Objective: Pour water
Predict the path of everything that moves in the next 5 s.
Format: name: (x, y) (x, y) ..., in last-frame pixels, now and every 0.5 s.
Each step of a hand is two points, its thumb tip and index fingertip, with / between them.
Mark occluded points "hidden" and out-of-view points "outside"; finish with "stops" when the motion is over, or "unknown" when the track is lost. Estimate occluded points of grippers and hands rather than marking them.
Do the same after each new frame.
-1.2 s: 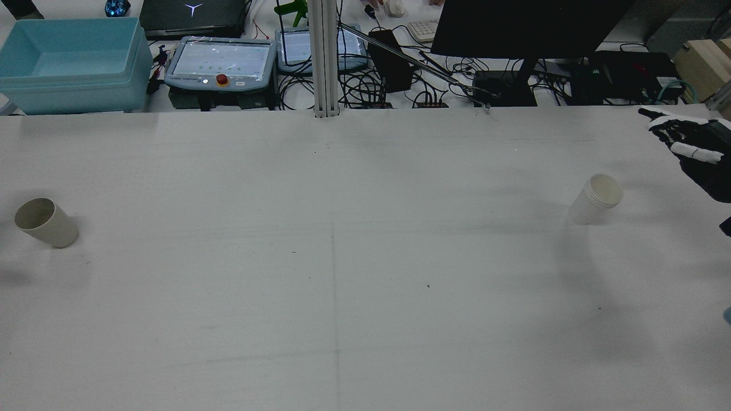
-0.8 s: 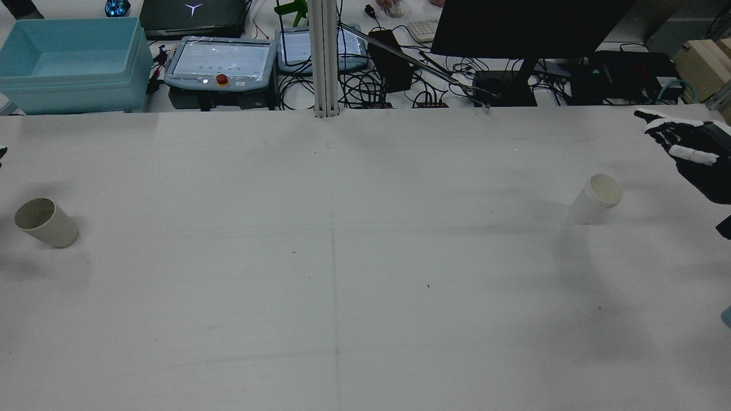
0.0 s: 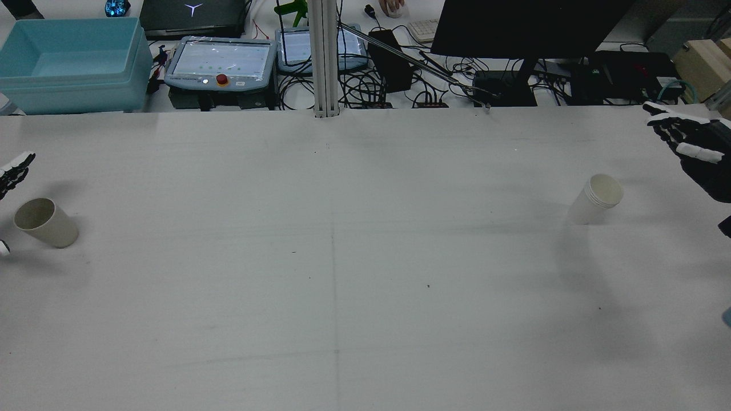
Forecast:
beige cup: (47, 223) (49, 223) (48, 220) (44, 215) (40, 210) (43, 199) (40, 195) (29, 198) (18, 204) (13, 207) (71, 184)
white cup: (596, 199) (596, 199) (596, 199) (596, 199) (596, 199) (596, 199) (596, 199) (593, 197) (587, 194) (587, 188) (619, 119)
left robot hand: (9, 252)/(33, 154) (40, 257)/(61, 165) (51, 250)/(67, 172) (57, 240)/(66, 181) (63, 229)/(65, 191) (70, 216)/(70, 186) (68, 211)/(68, 182) (57, 213)/(55, 185) (43, 219)/(40, 190) (37, 223)/(33, 193) (96, 201)/(97, 171)
right robot hand: (677, 147)/(648, 122) (679, 148)/(647, 120) (690, 150)/(658, 121) (707, 151)/(675, 122) (724, 153)/(692, 123) (699, 174)/(676, 145) (644, 204)/(626, 167) (603, 212)/(587, 173) (578, 206)/(567, 173) (574, 207)/(569, 183) (600, 137)/(591, 115)

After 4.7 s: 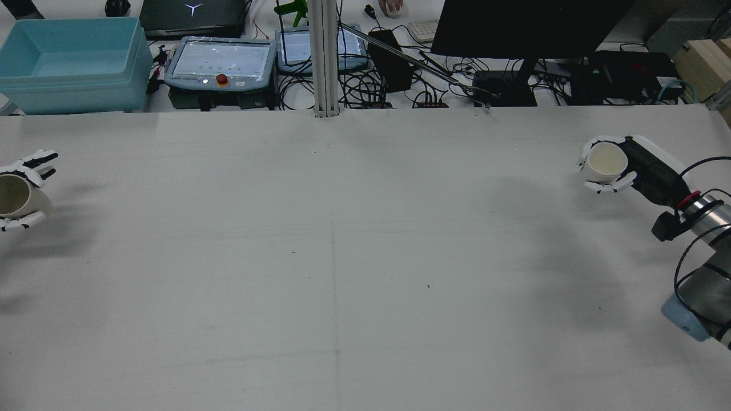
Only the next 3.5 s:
beige cup: (19, 199) (114, 171) (273, 174) (302, 178) (320, 182) (222, 195) (103, 209) (21, 219)
white cup: (602, 166) (635, 79) hidden hidden (408, 128) (506, 124) (623, 120) (704, 118)
left robot hand: (45, 215)/(42, 185) (141, 190)/(143, 159) (292, 199)/(300, 170) (320, 203)/(330, 175) (337, 207)/(349, 180) (241, 218)/(251, 191) (124, 231)/(133, 203) (43, 240)/(50, 211)
right robot hand: (586, 185)/(579, 162) (613, 95)/(601, 75) outside outside (416, 159)/(380, 103) (506, 148)/(479, 104) (613, 135)/(596, 106) (686, 127)/(676, 107)

